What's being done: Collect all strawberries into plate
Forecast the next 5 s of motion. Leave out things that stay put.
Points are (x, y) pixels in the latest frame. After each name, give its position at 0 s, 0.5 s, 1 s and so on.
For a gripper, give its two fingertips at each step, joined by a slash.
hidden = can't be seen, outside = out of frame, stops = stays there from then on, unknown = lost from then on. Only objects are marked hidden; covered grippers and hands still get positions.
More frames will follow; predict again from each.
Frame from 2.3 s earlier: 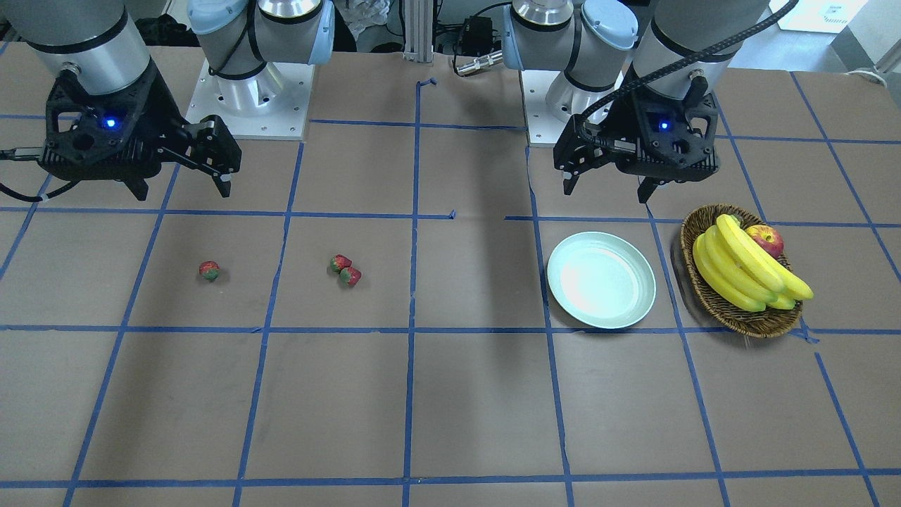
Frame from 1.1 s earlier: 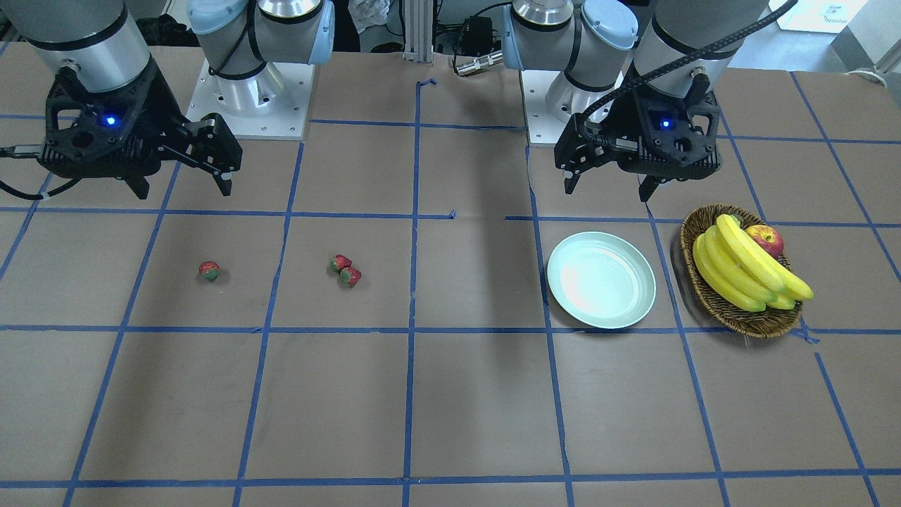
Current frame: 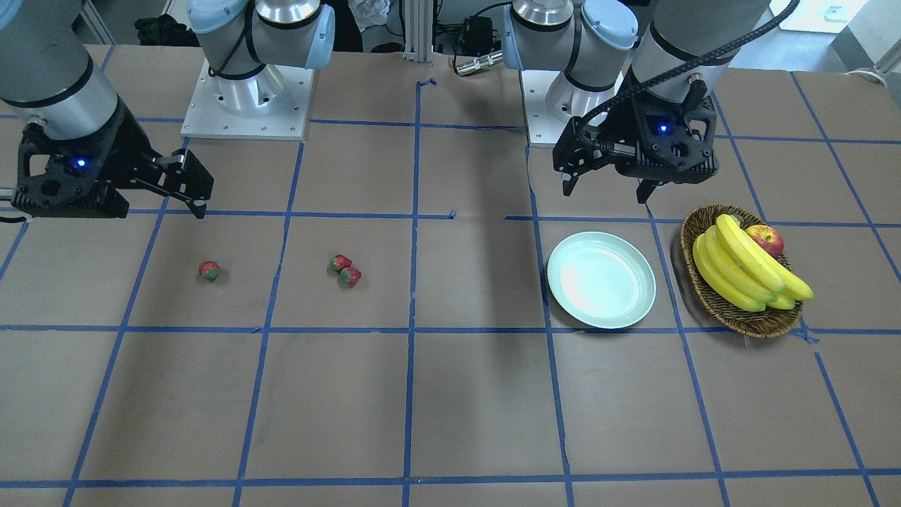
red strawberry: (210, 270) (210, 270) (210, 270) (210, 270) (210, 270) (210, 270) (210, 270) (209, 271) (218, 277) (232, 286) hidden
robot's right gripper: (202, 214)/(130, 213) (225, 252)/(165, 249) (241, 266)/(191, 264) (236, 262)/(188, 260) (234, 262)/(188, 259) (232, 263)/(190, 260) (227, 268)/(196, 265) (225, 271)/(196, 269) (218, 273)/(201, 272) (230, 285)/(211, 284) (297, 295)/(278, 295)

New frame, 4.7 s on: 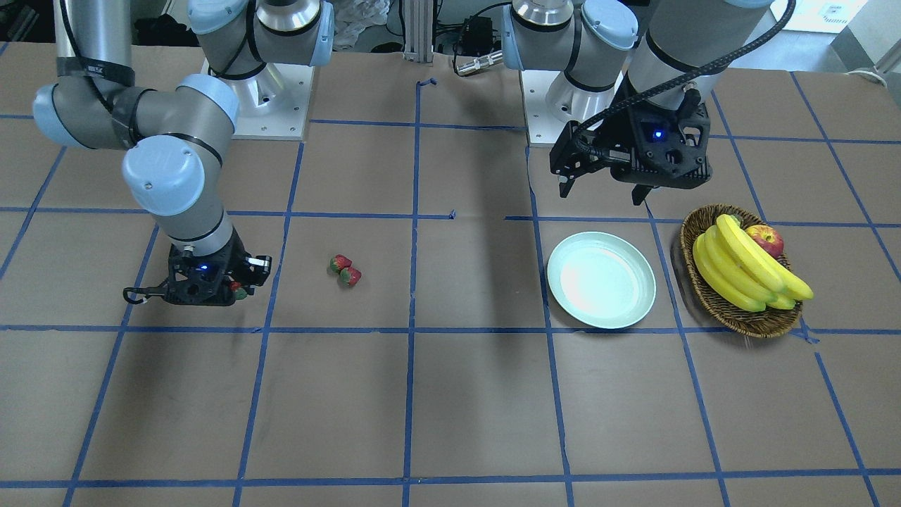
red strawberry: (238, 289) hidden hidden hidden hidden hidden hidden (453, 294) stops
robot's right gripper: (250, 291)/(231, 290) (327, 299)/(308, 299) (407, 307)/(389, 307) (455, 291)/(438, 291) (464, 289)/(443, 289) (468, 286)/(419, 285) (388, 295)/(336, 292) (354, 274)/(303, 274) (375, 259)/(327, 267) stops

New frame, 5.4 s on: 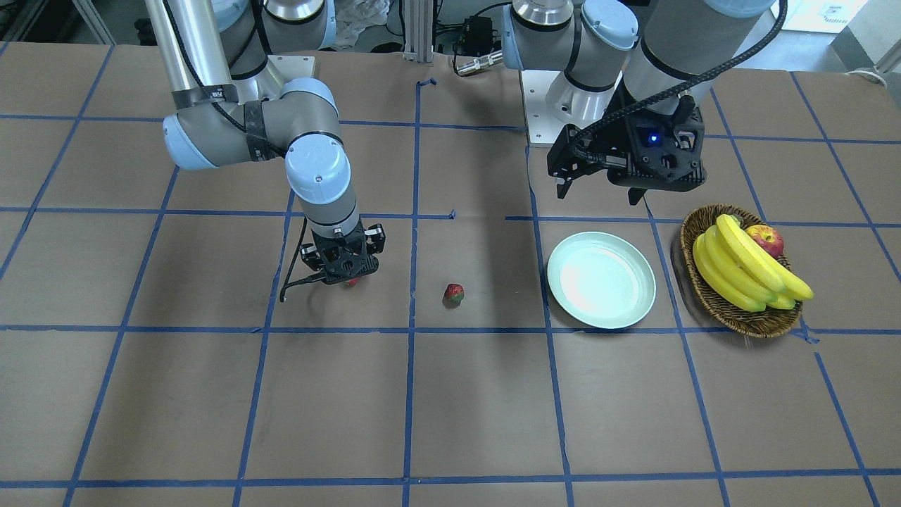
robot's right gripper: (367, 262)/(334, 271) (360, 263)/(341, 269) (360, 265)/(341, 270) (375, 265)/(355, 268) (423, 270)/(402, 271) (476, 280)/(455, 280) (493, 291)/(473, 290) (503, 292)/(471, 291) (524, 283)/(473, 282) (455, 280)/(404, 274) (382, 275)/(332, 272)

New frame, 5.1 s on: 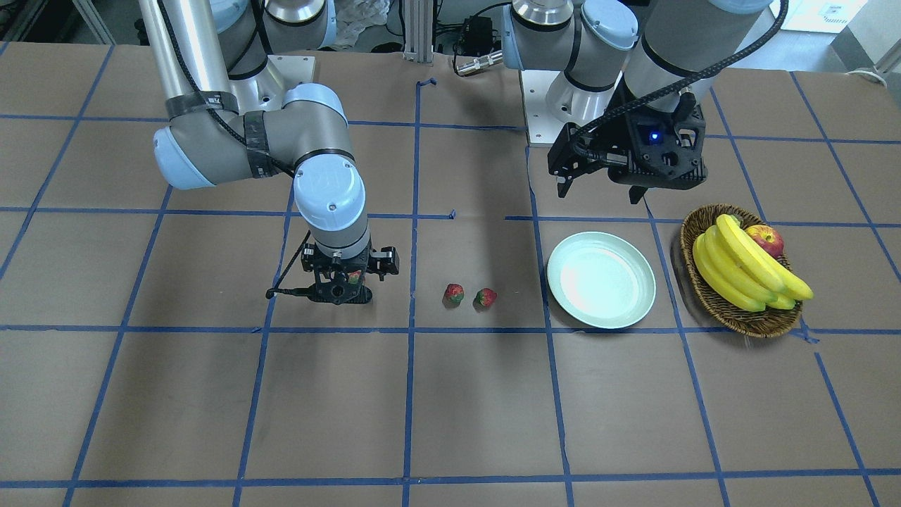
red strawberry: (356, 282) hidden hidden hidden hidden hidden hidden hidden hidden (470, 251) (470, 251)
robot's right gripper: (380, 276)/(331, 274) (379, 280)/(333, 278) (367, 277)/(346, 276) (374, 282)/(358, 282) (431, 271)/(415, 271) (475, 248)/(460, 248) (479, 245)/(464, 244) (481, 245)/(458, 245) (484, 241)/(439, 239) (414, 247)/(359, 238) (300, 220)/(233, 208)

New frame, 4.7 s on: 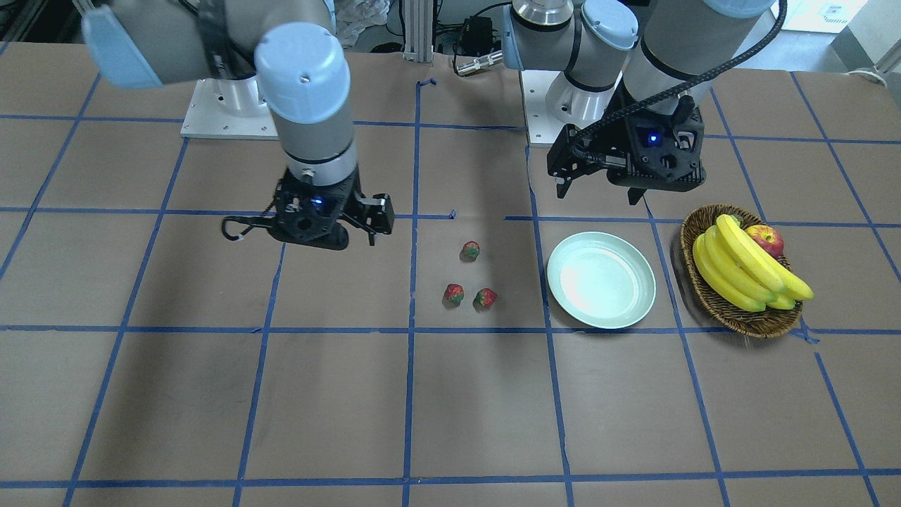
robot's left gripper: (629, 201)/(563, 196) (625, 204)/(561, 198) (616, 205)/(552, 200) (614, 205)/(551, 199) (615, 205)/(551, 199) (615, 205)/(551, 199) (606, 218)/(544, 212) (595, 249)/(537, 245) (546, 272)/(495, 265) (529, 286)/(483, 284) (520, 305)/(477, 306)
robot's right gripper: (374, 241)/(315, 231) (263, 213)/(191, 199) (232, 209)/(162, 191) (241, 191)/(175, 173) (209, 196)/(135, 186) (207, 186)/(132, 179) stops

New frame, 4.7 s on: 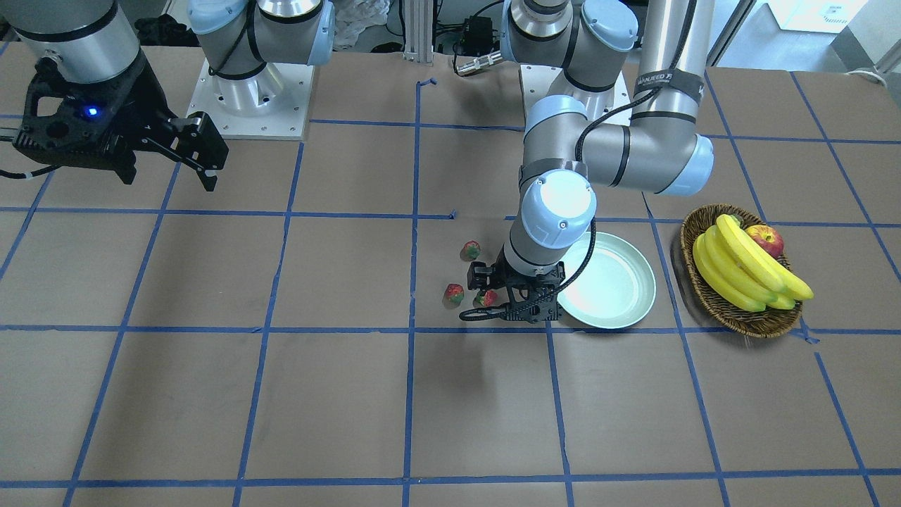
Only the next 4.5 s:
red strawberry: (486, 299) hidden (486, 299) (486, 299) (502, 293) (530, 283) (560, 277) (595, 280) hidden hidden
robot's left gripper: (528, 293)/(483, 293) (515, 309)/(472, 310) (511, 299)/(470, 300) (504, 299)/(473, 300) (502, 300)/(483, 301) (516, 292)/(496, 293) (572, 273)/(552, 273) (613, 280)/(594, 280) (619, 286)/(591, 284) (606, 302)/(556, 294)

